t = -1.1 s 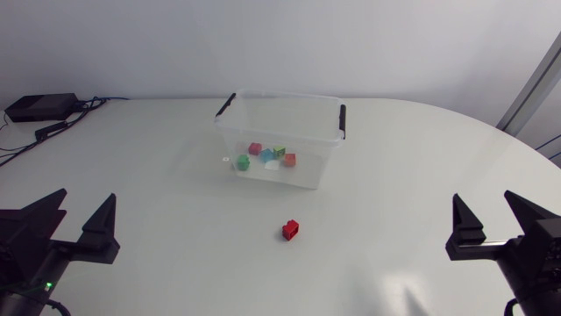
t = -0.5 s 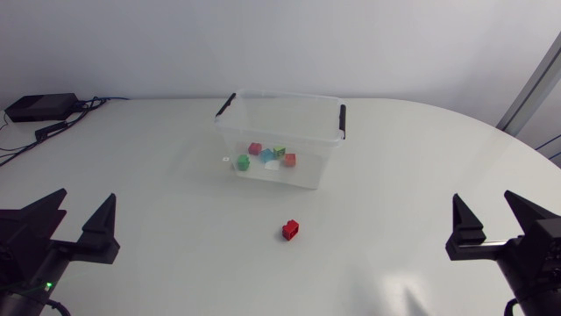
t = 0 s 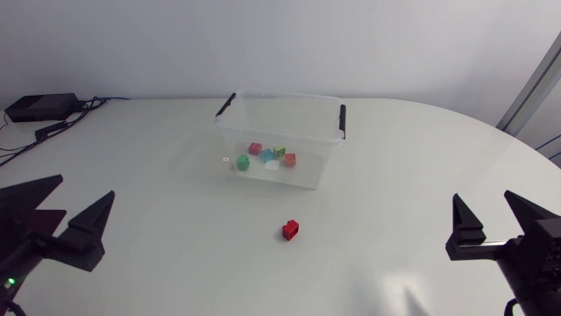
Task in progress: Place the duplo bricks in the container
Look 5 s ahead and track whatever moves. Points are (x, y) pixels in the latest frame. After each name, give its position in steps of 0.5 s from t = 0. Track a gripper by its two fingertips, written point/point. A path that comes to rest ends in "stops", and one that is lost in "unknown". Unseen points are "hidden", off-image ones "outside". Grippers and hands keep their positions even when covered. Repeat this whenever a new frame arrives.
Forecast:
red duplo brick: (290, 230) (290, 230) (290, 230) (290, 230) (290, 230) (289, 230) hidden (298, 139) hidden hidden (255, 157)
robot's left gripper: (68, 181)/(122, 200) (163, 188)/(196, 219) (230, 222)/(257, 257) (270, 226)/(295, 259) (280, 223)/(304, 252) (284, 224)/(301, 243) (279, 233)/(286, 240) (287, 205)/(294, 212) (246, 85)/(255, 90) (250, 102)/(268, 111) (208, 53)/(246, 69)

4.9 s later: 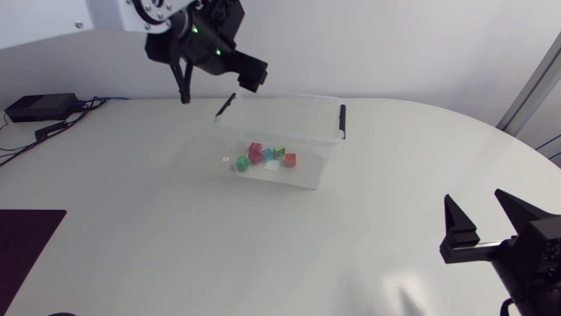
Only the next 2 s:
robot's left gripper: (225, 71)/(259, 87) outside/(168, 24) outside/(13, 14) outside outside

